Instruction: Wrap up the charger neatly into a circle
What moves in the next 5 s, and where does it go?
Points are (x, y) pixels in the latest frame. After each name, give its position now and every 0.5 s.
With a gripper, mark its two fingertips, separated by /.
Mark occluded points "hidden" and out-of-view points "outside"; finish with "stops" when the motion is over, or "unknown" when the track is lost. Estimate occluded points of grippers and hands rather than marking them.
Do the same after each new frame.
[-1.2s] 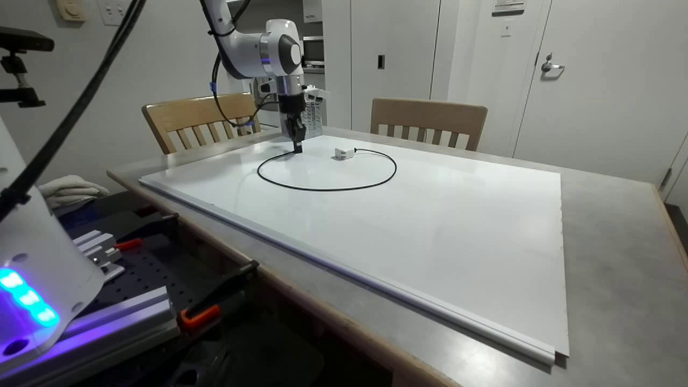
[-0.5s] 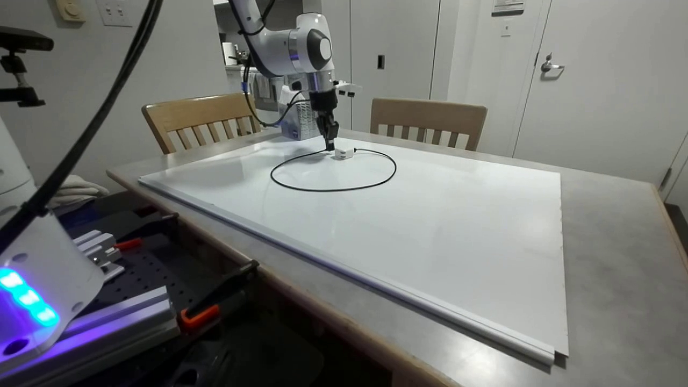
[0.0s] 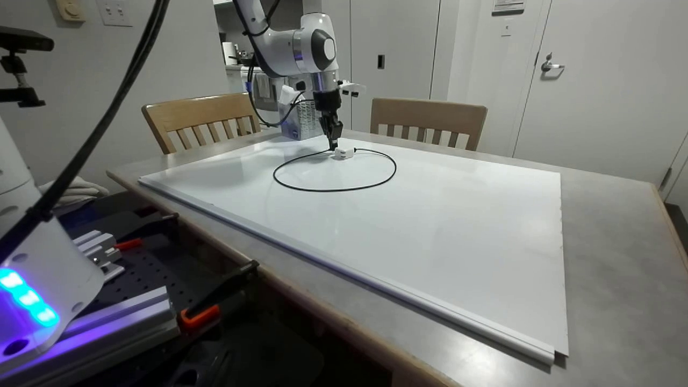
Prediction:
white charger with black cable: (337, 168) (339, 167) (343, 165) (350, 163) (350, 162) (349, 162) (350, 162) stops
gripper: (334, 148)/(335, 149) (335, 147)/(336, 147) (360, 136)/(361, 137) (377, 130)/(379, 130) (373, 126)/(374, 126) (358, 125)/(359, 126) (365, 133)/(365, 134) (373, 144)/(373, 145) (377, 145)/(376, 145) (393, 150)/(392, 150) (398, 156)/(398, 157)

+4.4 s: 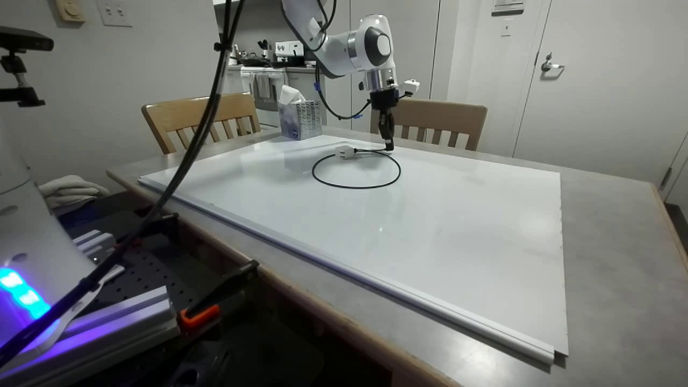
white charger with black cable: (355, 166) (353, 166) (352, 167) (346, 168) (340, 169) (339, 171) stops
gripper: (390, 149)/(390, 149) (398, 155)/(397, 156) (399, 159)/(398, 160) (396, 159)/(396, 160) (389, 156)/(388, 156) (374, 161)/(373, 160) (357, 167)/(356, 166) (370, 159)/(368, 159) (391, 151)/(389, 152) (386, 170)/(384, 170) (381, 169)/(370, 170)

